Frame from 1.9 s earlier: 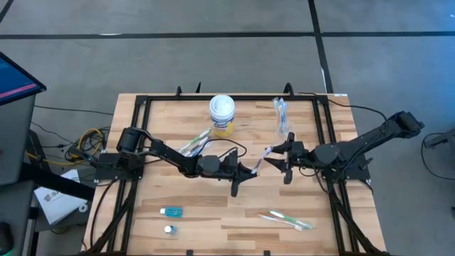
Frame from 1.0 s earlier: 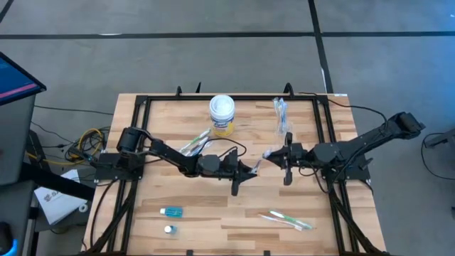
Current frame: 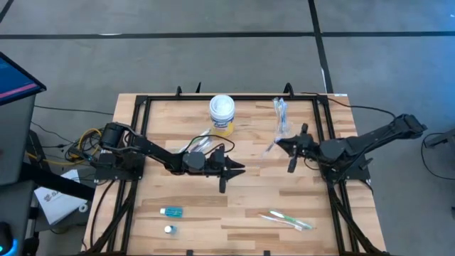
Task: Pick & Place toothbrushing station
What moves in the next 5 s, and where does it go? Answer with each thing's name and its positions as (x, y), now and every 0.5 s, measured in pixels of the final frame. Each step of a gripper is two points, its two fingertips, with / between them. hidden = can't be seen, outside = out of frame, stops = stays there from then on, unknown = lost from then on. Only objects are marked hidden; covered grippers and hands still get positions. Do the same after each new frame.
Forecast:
wrapped purple toothbrush: (270, 147) (278, 136) (286, 125) (292, 116) (287, 118) stops
robot's left gripper: (245, 166)/(245, 170) (245, 166)/(245, 170) (245, 166)/(245, 169) (245, 166)/(245, 170) (245, 166)/(245, 170) (245, 166)/(245, 170) (245, 166)/(245, 170) (245, 166)/(245, 170) (244, 166)/(245, 170) (244, 166)/(245, 170) (222, 158)/(223, 161)
robot's right gripper: (275, 140)/(275, 140) (291, 124)/(291, 124) (298, 112)/(298, 112) (297, 108)/(297, 108) (290, 110)/(290, 110) (289, 114)/(289, 114) (287, 116)/(289, 115) (285, 117)/(292, 112) (286, 120)/(292, 115) (284, 128)/(288, 123) (280, 142)/(282, 135)

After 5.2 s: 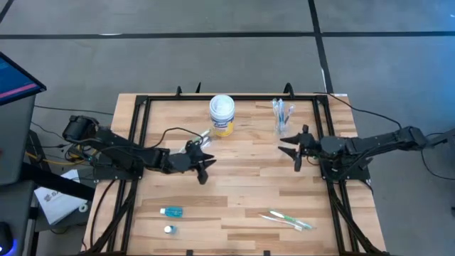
small blue mouthwash bottle: (171, 212) (171, 212) (171, 212) (171, 212) (171, 212) (171, 212) (171, 212) (171, 210) (171, 209) (178, 205) (194, 195)
robot's left gripper: (214, 156)/(216, 160) (204, 153)/(206, 156) (199, 184)/(200, 187) (182, 200)/(182, 204) (168, 205)/(169, 208) (165, 207)/(166, 210) (162, 210)/(163, 214) (160, 209)/(163, 217) (161, 207)/(163, 212) (165, 206)/(166, 210) (174, 202)/(175, 206)
robot's right gripper: (278, 147)/(280, 140) (272, 152)/(274, 145) (268, 154)/(270, 147) stops

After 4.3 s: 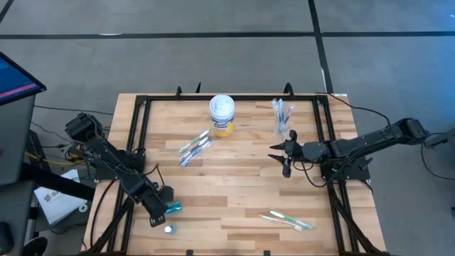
small blue mouthwash bottle: (171, 208) (187, 199) (204, 189) (220, 180) (230, 178) (235, 175) (237, 175) (238, 176) (239, 176) (243, 174) (246, 172)
robot's left gripper: (163, 208)/(163, 211) (168, 203)/(169, 207) (190, 196)/(191, 199) (210, 187)/(212, 189) (221, 186)/(223, 187) (227, 184)/(229, 185) (227, 185)/(229, 185) (228, 185)/(229, 185) (228, 185)/(229, 185) (228, 185)/(230, 185) (231, 179)/(232, 181)
robot's right gripper: (268, 154)/(269, 148) (268, 154)/(269, 148) (266, 155)/(267, 148) (257, 162)/(258, 154) (248, 171)/(248, 165) (244, 179)/(242, 173) (237, 182)/(235, 175) (233, 182)/(231, 177) (233, 180)/(232, 177) (234, 179)/(233, 177) (241, 175)/(241, 172)

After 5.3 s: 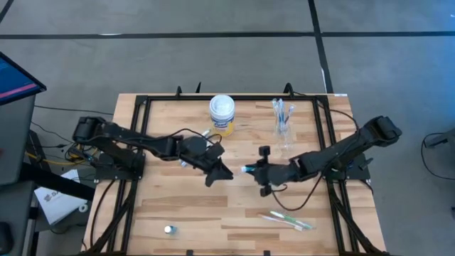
small blue mouthwash bottle: (252, 169) (263, 152) (274, 138) (281, 131) stops
robot's right gripper: (246, 169)/(246, 166) (258, 148)/(259, 145) (267, 136)/(269, 134) (277, 127)/(279, 125) (278, 123)/(280, 122) (278, 122)/(279, 120) (278, 122)/(279, 121) (280, 122)/(281, 121) (279, 125)/(280, 123) stops

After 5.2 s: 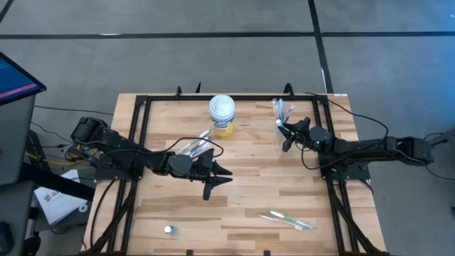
small blue mouthwash bottle: (283, 129) (282, 133) (282, 138) stops
robot's right gripper: (278, 126)/(281, 124) (278, 126)/(281, 123) (278, 126)/(282, 122) (273, 128)/(276, 124) (268, 136)/(270, 131) (268, 158)/(269, 153) (278, 184)/(278, 179) (279, 200)/(278, 195) (275, 210)/(275, 205) (274, 214)/(274, 209) (275, 212)/(275, 211)

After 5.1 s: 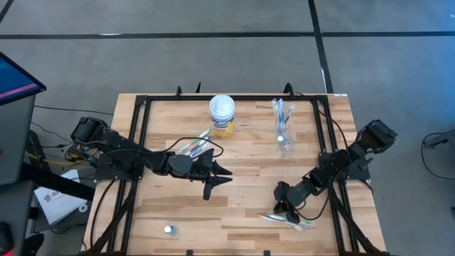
wrapped green toothbrush: (291, 220) (291, 220) (291, 220) (291, 210) (287, 205) (276, 192) (265, 183) (258, 175) (254, 170) (246, 168) (243, 168)
robot's left gripper: (232, 174)/(232, 179) (232, 174)/(232, 179) (232, 174)/(232, 179) (232, 174)/(232, 179) (232, 174)/(232, 179) (232, 174)/(232, 179) (232, 171)/(233, 177) (234, 167)/(234, 173) (237, 164)/(238, 169) (241, 167)/(241, 173) (241, 167)/(241, 173)
robot's right gripper: (275, 213)/(275, 211) (275, 214)/(274, 209) (271, 216)/(269, 211) (270, 215)/(270, 214) (263, 208)/(263, 208) (254, 191)/(254, 191) (247, 178)/(247, 178) (249, 168)/(249, 168) (250, 162)/(250, 162) (243, 160)/(243, 160) (238, 159)/(238, 159)

